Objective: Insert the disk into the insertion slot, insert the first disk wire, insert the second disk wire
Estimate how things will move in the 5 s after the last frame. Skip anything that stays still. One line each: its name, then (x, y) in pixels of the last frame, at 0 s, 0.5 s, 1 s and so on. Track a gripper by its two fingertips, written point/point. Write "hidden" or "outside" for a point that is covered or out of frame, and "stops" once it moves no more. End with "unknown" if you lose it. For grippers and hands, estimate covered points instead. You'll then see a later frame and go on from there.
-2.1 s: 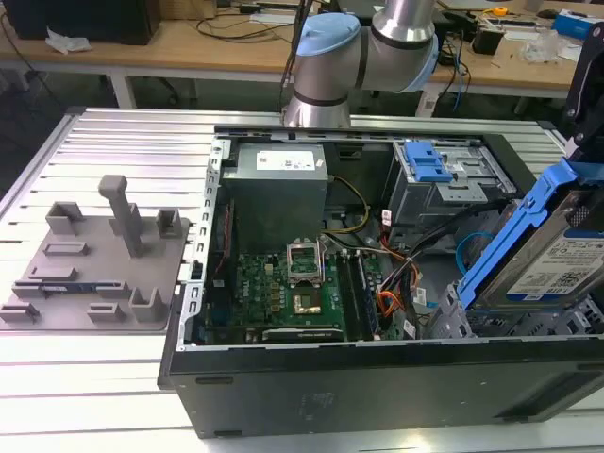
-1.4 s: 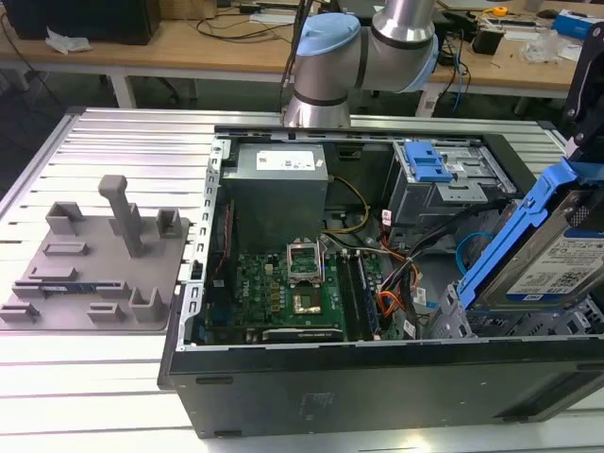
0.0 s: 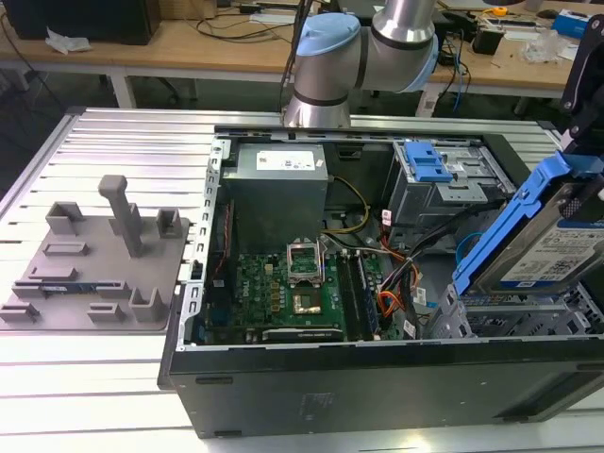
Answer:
hard disk in blue caddy: (556, 231) (563, 231) (566, 231) (566, 231) (566, 230) (568, 229) (569, 228) (566, 227) (563, 228) (560, 231) (556, 235)
gripper: (558, 188)/(578, 217) (566, 189)/(587, 217) (567, 189)/(588, 217) (567, 188)/(587, 216) (566, 187)/(587, 215) (568, 186)/(588, 214) (571, 186)/(591, 213) (566, 185)/(586, 212) (562, 187)/(581, 214) (559, 191)/(578, 217) (554, 195)/(573, 222)

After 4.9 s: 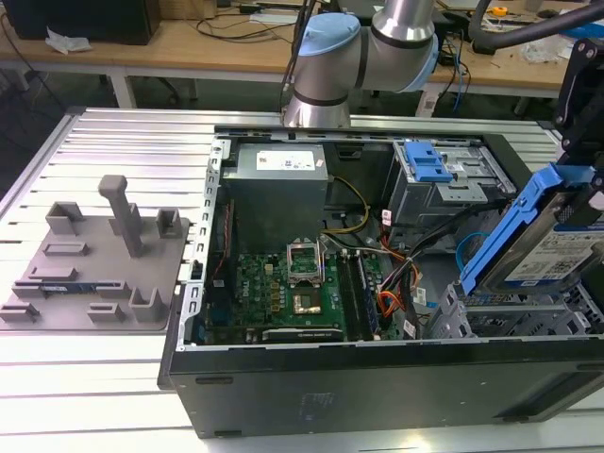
hard disk in blue caddy: (557, 234) (554, 236) (552, 239) (550, 242) (547, 245) (546, 247) (547, 247) (549, 246) (551, 244) (553, 243) (547, 250)
gripper: (555, 194)/(574, 220) (551, 198)/(569, 224) (548, 201)/(566, 227) (546, 204)/(564, 230) (543, 209)/(560, 235) (540, 214)/(556, 240) (540, 212)/(557, 238) (546, 204)/(563, 230) (545, 204)/(563, 230) (551, 205)/(568, 231) (545, 210)/(561, 236)

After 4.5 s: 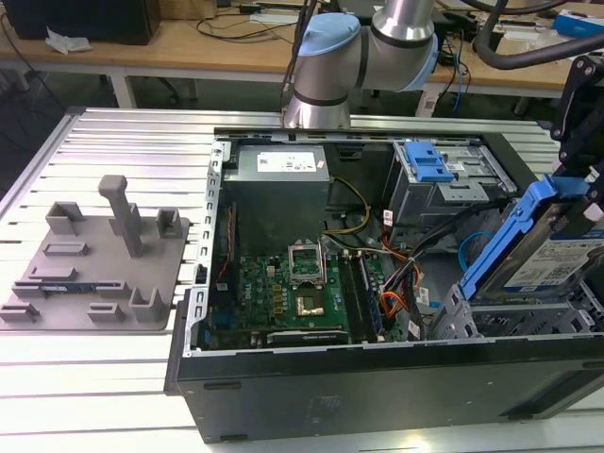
hard disk in blue caddy: (553, 243) (547, 250) (541, 257) (535, 264) (529, 272) (520, 284) (511, 296) (502, 308) (493, 320) stops
gripper: (551, 205)/(568, 231) (545, 210)/(561, 236) (542, 217)/(558, 242) (536, 229)/(551, 255) (530, 238)/(544, 263) (526, 230)/(550, 272) (525, 229)/(550, 273) (525, 229)/(550, 273) (525, 229)/(550, 273) (526, 230)/(551, 274) (537, 230)/(564, 274)

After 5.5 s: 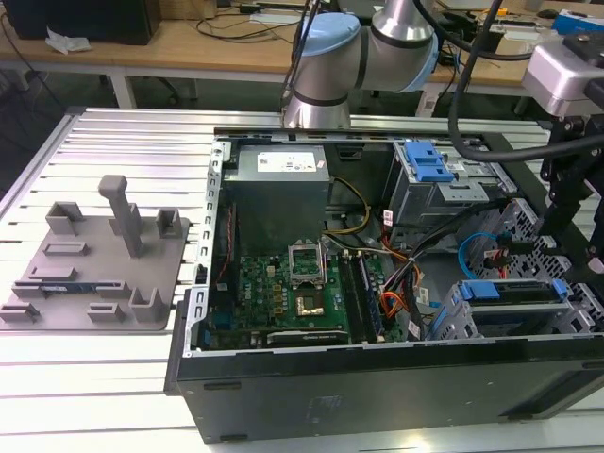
gripper: (549, 235)/(579, 279) (551, 241)/(582, 284) (543, 231)/(573, 270) (531, 214)/(558, 249) (522, 207)/(548, 240) (526, 209)/(553, 240) (533, 216)/(564, 245) (540, 226)/(564, 245) (546, 233)/(560, 243) (541, 233)/(554, 243) (536, 232)/(547, 242)

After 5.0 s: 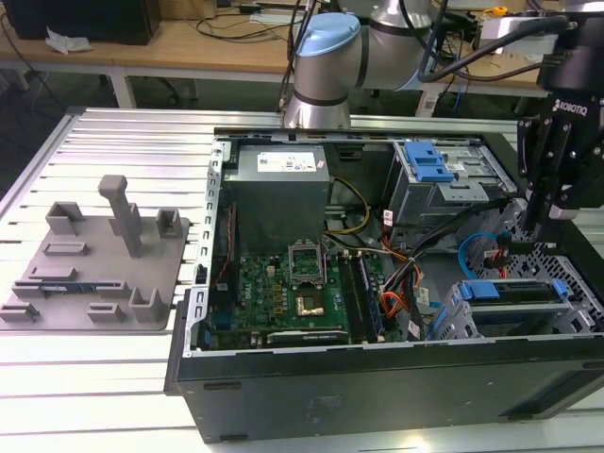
gripper: (536, 232)/(547, 242) (530, 218)/(541, 227) (524, 207)/(535, 215) (525, 208)/(535, 216) (525, 213)/(535, 221) (523, 221)/(534, 229) (522, 226)/(532, 234) (522, 230)/(532, 238) (521, 233)/(530, 241) (519, 234)/(528, 243) (514, 224)/(523, 231)

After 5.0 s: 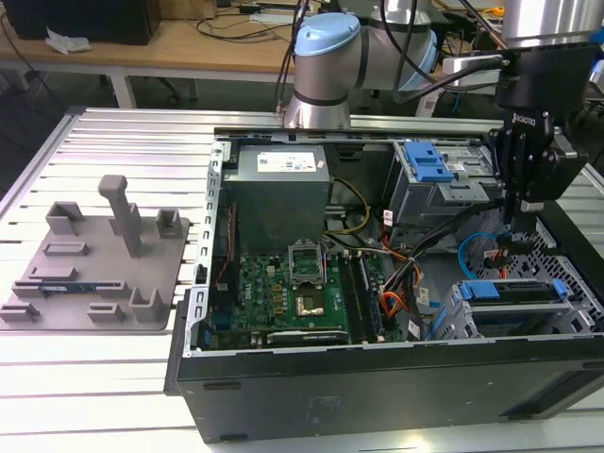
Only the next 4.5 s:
gripper: (514, 224)/(523, 231) (513, 223)/(525, 232) (513, 224)/(527, 234) (516, 228)/(530, 239) (517, 231)/(530, 242) (517, 233)/(531, 245) (516, 235)/(529, 247) (518, 240)/(524, 246) stops

